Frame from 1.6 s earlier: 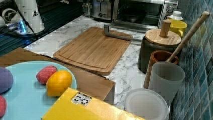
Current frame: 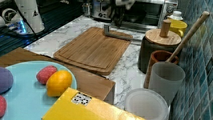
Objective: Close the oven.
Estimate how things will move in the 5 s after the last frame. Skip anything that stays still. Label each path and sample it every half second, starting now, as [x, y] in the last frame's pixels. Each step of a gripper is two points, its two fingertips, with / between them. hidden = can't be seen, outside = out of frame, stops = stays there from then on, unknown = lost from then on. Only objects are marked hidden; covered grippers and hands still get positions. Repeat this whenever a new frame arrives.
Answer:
toaster oven door: [130, 31] [130, 31] [130, 31] [130, 31] [130, 31] [130, 31] [130, 29] [131, 26] [133, 21] [136, 15] [137, 13]
robot gripper: [118, 27]/[115, 23] [121, 32]/[118, 27] [124, 36]/[122, 31] [127, 40]/[125, 35] [127, 40]/[125, 36] [127, 40]/[125, 37] [127, 36]/[125, 33] [127, 31]/[125, 29] [127, 28]/[125, 26] outside outside

